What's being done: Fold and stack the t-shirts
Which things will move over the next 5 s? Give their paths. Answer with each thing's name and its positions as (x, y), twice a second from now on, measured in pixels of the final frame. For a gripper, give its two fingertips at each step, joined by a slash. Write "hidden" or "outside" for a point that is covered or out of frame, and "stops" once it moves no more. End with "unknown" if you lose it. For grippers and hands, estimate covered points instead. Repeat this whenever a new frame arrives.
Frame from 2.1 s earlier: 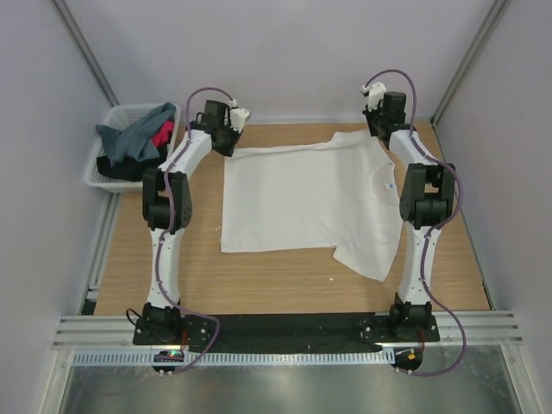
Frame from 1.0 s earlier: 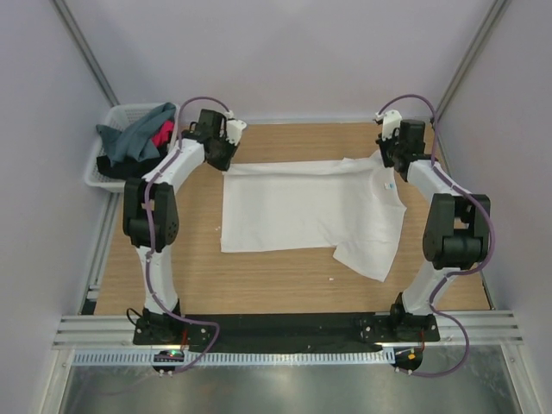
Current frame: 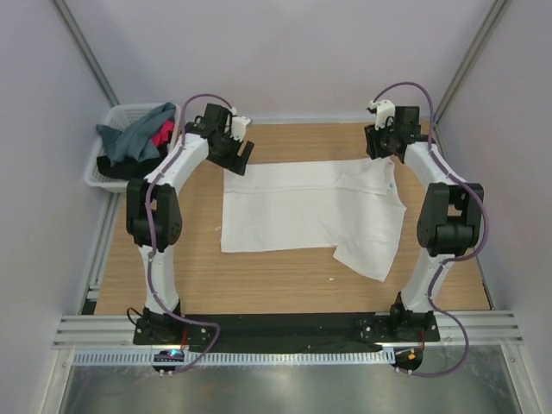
robot's left gripper: (225, 165)/(244, 174) (238, 185)/(255, 191) (236, 188)/(254, 194) (236, 181)/(254, 188) (239, 187)/(257, 194) (237, 186)/(255, 194) (236, 187)/(255, 195) stops
robot's right gripper: (367, 152)/(377, 148) (337, 166)/(345, 162) (344, 181)/(352, 177) (349, 195)/(357, 190) (342, 173)/(350, 169) (342, 175)/(348, 172) (345, 177)/(345, 177) (348, 190)/(349, 189) (343, 181)/(352, 176) (346, 181)/(346, 181) (344, 186)/(350, 183)

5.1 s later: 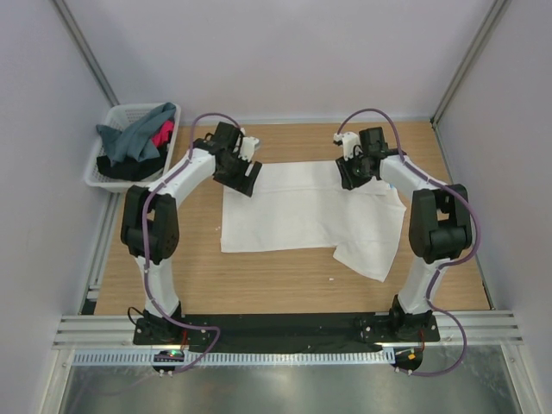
robot's left gripper: (232, 186)/(251, 195) (230, 186)/(249, 195) (230, 186)/(249, 195) (228, 185)/(247, 194) (229, 171)/(247, 179) (230, 177)/(248, 184) (229, 183)/(247, 190) (228, 184)/(245, 192) (230, 176)/(248, 185) (237, 180)/(255, 189) (239, 176)/(257, 183)
robot's right gripper: (344, 186)/(350, 183) (344, 186)/(346, 185) (346, 194)/(346, 194) (347, 196)/(359, 193) (370, 175)/(383, 174) (390, 176)/(403, 176) (386, 174)/(386, 174) (388, 164)/(389, 164) (392, 146)/(401, 147) (375, 171)/(382, 172) (368, 177)/(376, 177)

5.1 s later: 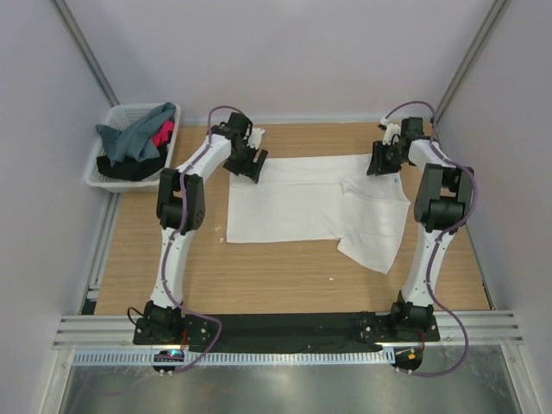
white t-shirt: (323, 204) (322, 196) (322, 196) (322, 196) (322, 196) (321, 195) (321, 195) (320, 192) (318, 185) (317, 178) (316, 174)
robot's left gripper: (239, 175)/(257, 182) (227, 159)/(251, 168) (220, 182)/(245, 198) (210, 217)/(231, 234) (214, 216)/(234, 232) (217, 222)/(233, 234) (229, 234)/(236, 238) (230, 233)/(231, 234) (238, 184)/(239, 184) (232, 165)/(232, 165) (222, 165)/(236, 170)
robot's right gripper: (367, 174)/(375, 174) (369, 167)/(377, 166) (379, 222)/(388, 216) (384, 255)/(389, 245) (382, 262)/(386, 254) (383, 251)/(383, 251) (383, 250)/(383, 250) (384, 241)/(385, 241) (389, 185)/(389, 185) (383, 153)/(384, 153) (371, 147)/(382, 141)

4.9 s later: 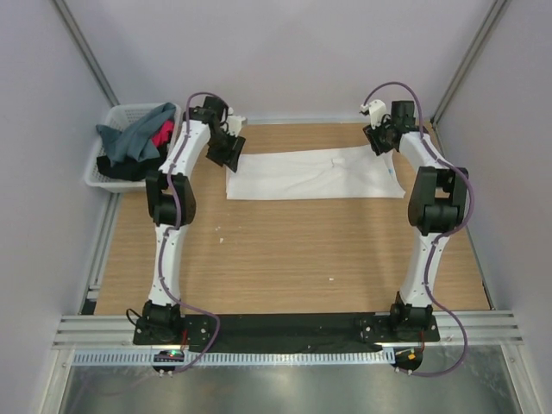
white t-shirt: (316, 174) (316, 174) (315, 172) (305, 175) (296, 182) (296, 191) (292, 207) stops
robot's left gripper: (224, 166)/(237, 171) (227, 164)/(240, 169) (243, 182)/(256, 187) (241, 197)/(256, 202) (255, 238)/(269, 249) (277, 255)/(289, 270) (300, 279)/(308, 299) (307, 246)/(315, 277) (271, 210)/(293, 233) (246, 262)/(269, 259) (252, 267)/(271, 260)
robot's right gripper: (372, 148)/(381, 142) (369, 146)/(381, 143) (358, 175)/(370, 175) (348, 158)/(360, 157) (325, 148)/(338, 145) (316, 148)/(331, 143) (289, 154)/(303, 148) (307, 125)/(326, 119) (318, 180)/(334, 185) (319, 254)/(332, 266) (311, 263)/(324, 273)

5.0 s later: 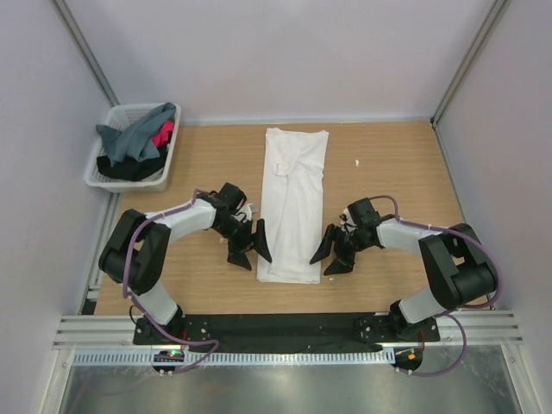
white t-shirt: (292, 206) (292, 206) (292, 206) (293, 203) (297, 181) (295, 170) stops
robot's left gripper: (252, 268)/(271, 260) (252, 272)/(269, 265) (261, 274)/(269, 271) (267, 269)/(268, 269) (278, 225)/(278, 225) (275, 186)/(275, 186) (274, 176)/(275, 176) (258, 176)/(276, 173) (258, 202)/(275, 196) (264, 202)/(279, 195) (270, 204)/(271, 204)
robot's right gripper: (311, 262)/(324, 273) (307, 272)/(317, 279) (307, 275)/(314, 280) (311, 269)/(311, 269) (321, 232)/(321, 232) (321, 190)/(321, 190) (319, 178)/(319, 178) (323, 176)/(332, 182) (325, 203)/(335, 210) (321, 202)/(330, 209) (320, 207)/(320, 207)

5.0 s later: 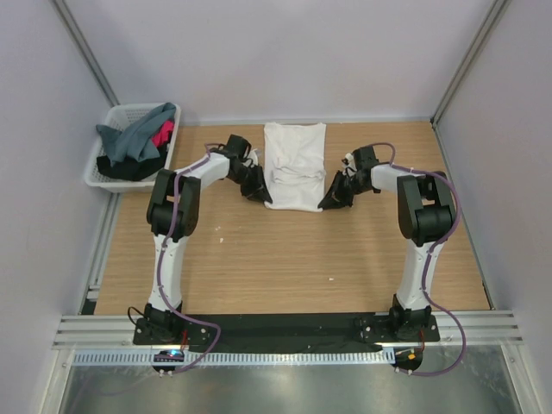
white t-shirt: (295, 167) (292, 173) (291, 186) (285, 193) (280, 183) (279, 181) (279, 181) (279, 180) (278, 179) (310, 174) (367, 163)
robot's left gripper: (270, 202)/(272, 201) (270, 202)/(270, 202) (272, 201)/(272, 201) (263, 220)/(263, 220) (254, 168)/(257, 167) (232, 159)/(255, 154) (232, 174)/(253, 170) (233, 176)/(252, 172) (237, 172)/(255, 168) (233, 166)/(254, 164) (228, 161)/(250, 160)
robot's right gripper: (320, 207)/(320, 207) (323, 203)/(324, 203) (329, 205)/(329, 205) (325, 208)/(325, 208) (307, 155)/(314, 160) (309, 155)/(321, 162) (309, 172)/(322, 179) (301, 170)/(313, 178) (296, 177)/(300, 180) (337, 172)/(337, 172) (391, 160)/(392, 160)

